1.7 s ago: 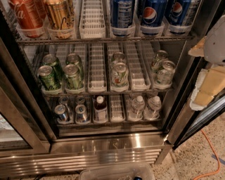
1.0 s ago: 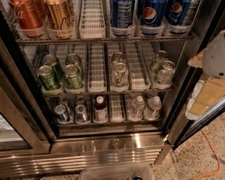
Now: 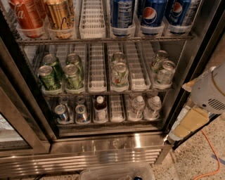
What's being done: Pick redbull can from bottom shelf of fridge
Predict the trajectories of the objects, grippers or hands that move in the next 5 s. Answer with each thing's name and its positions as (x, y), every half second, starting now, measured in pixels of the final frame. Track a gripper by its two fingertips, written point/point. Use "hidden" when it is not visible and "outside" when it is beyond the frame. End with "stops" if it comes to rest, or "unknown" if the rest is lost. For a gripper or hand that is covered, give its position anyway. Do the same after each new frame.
robot gripper: (172, 138)/(183, 86) (163, 151)/(181, 105) (139, 175)/(165, 136) outside outside outside outside outside outside outside outside

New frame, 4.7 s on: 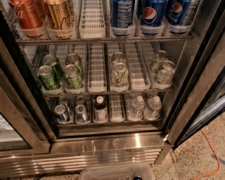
robot gripper: outside outside outside (46, 178)/(83, 165) (46, 174)/(86, 157) (43, 174)/(84, 159) (44, 162)/(84, 147) (44, 150)/(86, 135) (43, 144)/(86, 128) (41, 145)/(84, 128) (41, 147)/(82, 128)

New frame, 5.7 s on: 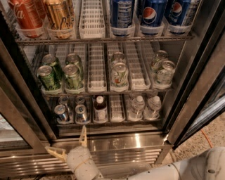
robot gripper: (46, 148)/(84, 126) (44, 148)/(82, 124) (42, 148)/(79, 123) (40, 149)/(77, 124) (39, 152)/(76, 126) (37, 155)/(74, 128) (37, 154)/(73, 128) (40, 150)/(75, 126) (42, 147)/(76, 125) (43, 145)/(78, 124) (44, 142)/(78, 123)

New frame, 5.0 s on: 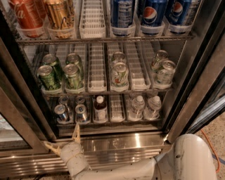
robot gripper: (44, 142)/(78, 123) (46, 138)/(77, 121) (47, 135)/(76, 120) (49, 133)/(75, 119) (51, 130)/(74, 118) (54, 124)/(72, 115) (54, 118)/(70, 111) (55, 117)/(70, 111) stops

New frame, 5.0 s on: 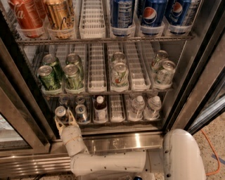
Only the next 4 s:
Red Bull can: (63, 115) (62, 115) (61, 116) (62, 119) (62, 124) (67, 126) (75, 126) (78, 125) (76, 124)
second Red Bull can: (65, 105) (65, 105) (65, 107) (65, 109) (63, 114) stops
robot gripper: (56, 117)/(69, 110) (54, 117)/(68, 110) (53, 118)/(67, 110) (53, 121)/(67, 112) (54, 126)/(69, 117) (59, 128)/(74, 120) (66, 126)/(82, 120) (68, 125)/(85, 121) (66, 124)/(83, 120)

